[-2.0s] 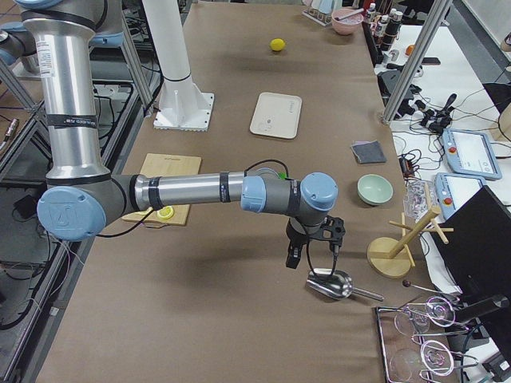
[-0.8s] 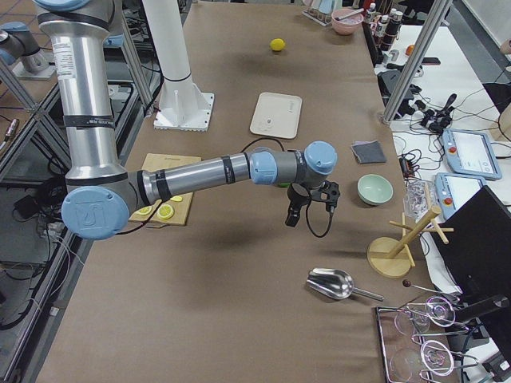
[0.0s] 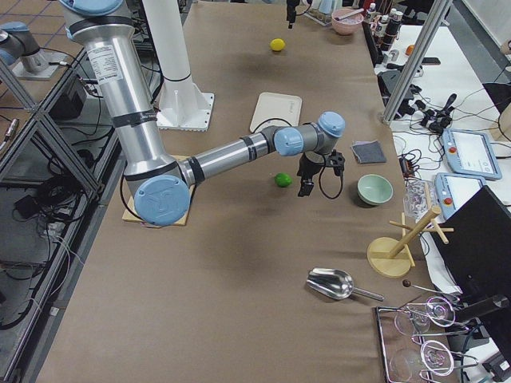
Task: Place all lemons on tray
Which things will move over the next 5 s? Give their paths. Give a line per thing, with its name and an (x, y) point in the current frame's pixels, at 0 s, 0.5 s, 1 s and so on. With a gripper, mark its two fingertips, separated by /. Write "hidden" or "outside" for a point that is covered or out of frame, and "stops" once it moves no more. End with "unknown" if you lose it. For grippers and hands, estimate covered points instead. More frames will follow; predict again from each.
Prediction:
yellow lemon: (277, 45) (277, 45) (277, 45) (277, 45) (277, 45) (277, 45) (283, 45) (293, 45) (302, 48) (303, 56) (297, 68)
green lemon: (283, 180) (283, 180) (283, 180) (283, 180) (283, 180) (283, 180) (284, 168) (288, 147) (285, 130) (282, 123) (281, 124)
right gripper: (303, 196)/(305, 187) (297, 192)/(299, 183) (291, 188)/(293, 179) (286, 190)/(289, 181) (283, 189)/(287, 180) (282, 186)/(285, 178) (284, 174)/(287, 167) (287, 153)/(290, 146) (285, 135)/(287, 128) (282, 129)/(284, 121) (283, 129)/(285, 121)
left gripper: (290, 29)/(289, 24) (285, 36)/(284, 31) (280, 43)/(279, 38) (280, 46)/(278, 41) (279, 47)/(278, 42) (279, 48)/(277, 43) (285, 48)/(283, 43) (296, 49)/(293, 44) (305, 51)/(303, 46) (306, 60)/(303, 54) (300, 71)/(298, 65)

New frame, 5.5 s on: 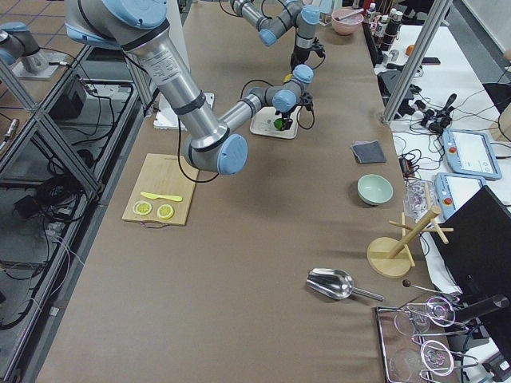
yellow lemon: (292, 79) (284, 87) (276, 94) (270, 99) stops
right gripper: (283, 130)/(285, 121) (289, 134)/(291, 125) (295, 140)/(297, 131) (300, 149)/(302, 140) (302, 167)/(304, 157) (300, 191)/(303, 181) (295, 225)/(297, 215) (290, 254)/(292, 243) (288, 269)/(290, 257) stops
left gripper: (295, 81)/(292, 76) (287, 89)/(284, 83) (280, 96)/(276, 89) (278, 96)/(275, 89) (295, 78)/(289, 71) (305, 58)/(299, 51) (304, 33)/(301, 27) (303, 19)/(302, 14) outside outside outside

